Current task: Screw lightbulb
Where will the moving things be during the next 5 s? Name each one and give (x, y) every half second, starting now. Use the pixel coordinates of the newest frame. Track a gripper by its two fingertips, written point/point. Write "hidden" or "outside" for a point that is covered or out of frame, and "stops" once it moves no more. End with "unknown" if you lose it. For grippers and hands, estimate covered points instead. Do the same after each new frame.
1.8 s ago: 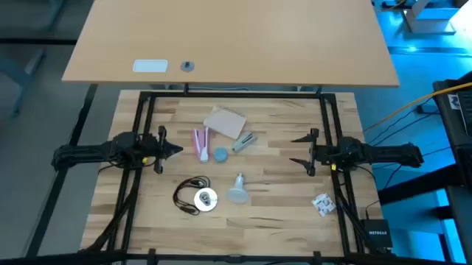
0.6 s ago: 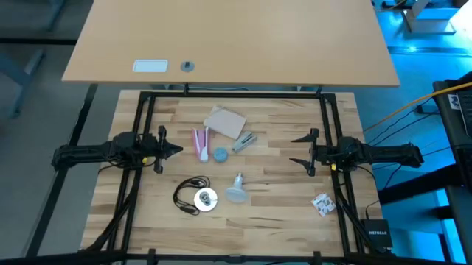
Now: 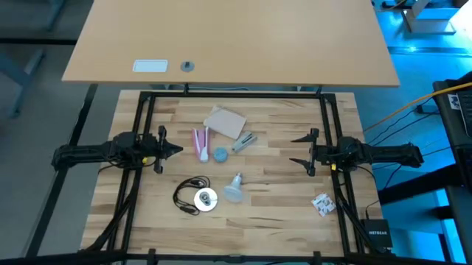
robot's left gripper: (183, 149)/(183, 149) (183, 149)/(183, 149) (183, 149)/(183, 149) (183, 149)/(183, 149) (183, 150)/(183, 150) (183, 145)/(183, 145) (180, 131)/(180, 131) (183, 134)/(184, 137) (181, 126)/(184, 135) (195, 132)/(195, 142) (219, 151)/(222, 158)

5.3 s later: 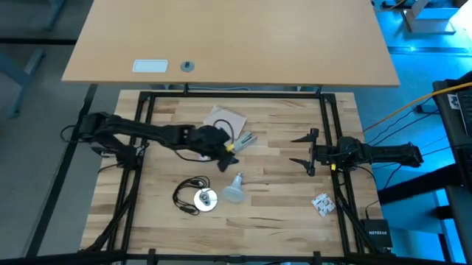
white light bulb: (235, 189) (234, 189) (234, 189) (235, 190) (235, 191) (236, 192) (238, 193) (240, 193) (244, 190) (254, 181) (263, 170)
robot's left gripper: (235, 157)/(239, 162) (249, 151)/(247, 161) (242, 160)/(236, 167) (242, 171)/(234, 174) (240, 177)/(232, 178) (241, 183)/(233, 182) (242, 183)/(234, 184) (242, 185)/(236, 187) (248, 181)/(242, 183) (257, 173)/(252, 176) (263, 158)/(260, 163)

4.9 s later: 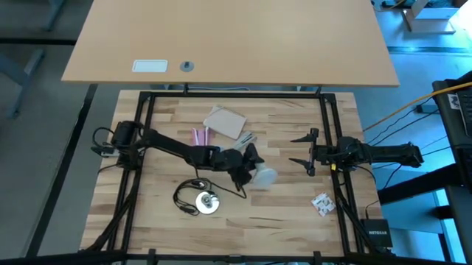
white light bulb: (263, 173) (263, 160) (243, 153) (225, 166) (212, 176) (203, 182) (196, 173) (193, 172) (197, 181) (202, 189) (203, 190)
robot's left gripper: (263, 160)/(259, 165) (259, 147)/(258, 155) (238, 142)/(239, 151) (216, 162)/(217, 172) (207, 182)/(208, 191) (199, 187)/(202, 195) (195, 179)/(199, 185) (196, 178)/(200, 184) (201, 188)/(204, 195) (206, 193)/(209, 199) (206, 192)/(209, 199)
robot's right gripper: (290, 159)/(291, 142) (290, 159)/(291, 142) (290, 159)/(291, 142) (290, 158)/(291, 141) (292, 150)/(294, 134) (294, 148)/(295, 133) (280, 155)/(278, 139) (243, 176)/(241, 159) (225, 199)/(222, 183) (217, 202)/(215, 185) (217, 201)/(215, 184)

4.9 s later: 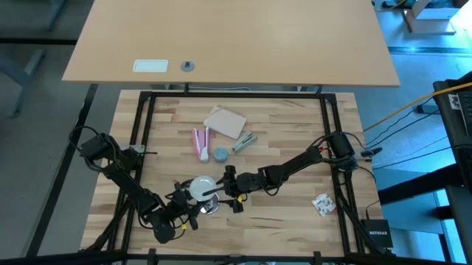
white light bulb: (203, 190) (204, 190) (204, 189) (208, 186) (211, 183) (210, 184) (209, 184) (208, 185) stops
robot's left gripper: (206, 192)/(209, 199) (206, 192)/(209, 199) (206, 190)/(210, 197) (210, 182)/(215, 189) (211, 184)/(215, 191) (209, 186)/(213, 192) stops
robot's right gripper: (217, 201)/(215, 184) (214, 200)/(212, 184) (212, 199)/(211, 182) (212, 196)/(211, 180) (212, 197)/(211, 180) (217, 190)/(217, 174) (217, 191)/(216, 174) (215, 197)/(214, 180) stops

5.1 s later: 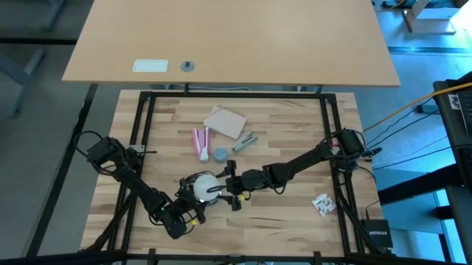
robot's left gripper: (209, 186)/(215, 195) (209, 185)/(215, 194) (206, 187)/(211, 196) (204, 187)/(209, 197) (195, 184)/(200, 194) (185, 185)/(190, 195) (177, 177)/(181, 187) (175, 179)/(179, 188) (178, 173)/(182, 182) stops
robot's right gripper: (214, 196)/(212, 178) (214, 196)/(212, 178) (215, 196)/(213, 179) (216, 196)/(215, 179) (216, 196)/(215, 179) (225, 192)/(223, 174) (251, 172)/(249, 153) (254, 180)/(255, 163) (237, 190)/(238, 174) (226, 200)/(225, 183) (225, 198)/(225, 181)

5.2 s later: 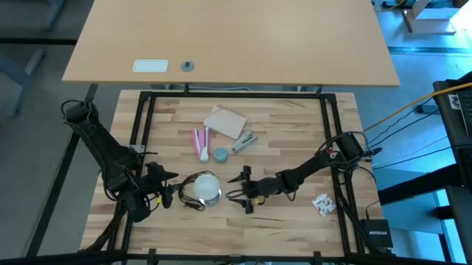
robot's left gripper: (179, 175)/(184, 184) (179, 175)/(184, 183) (180, 175)/(184, 183) (185, 187)/(189, 196) (189, 193)/(194, 202) (193, 196)/(199, 203) stops
robot's right gripper: (228, 198)/(228, 181) (227, 191)/(230, 175) (223, 196)/(224, 181) (222, 201)/(222, 185) (219, 205)/(217, 189) (216, 202)/(215, 185) (214, 197)/(214, 181) (213, 196)/(212, 183) (212, 194)/(212, 181) (218, 196)/(218, 183) (211, 199)/(211, 186)

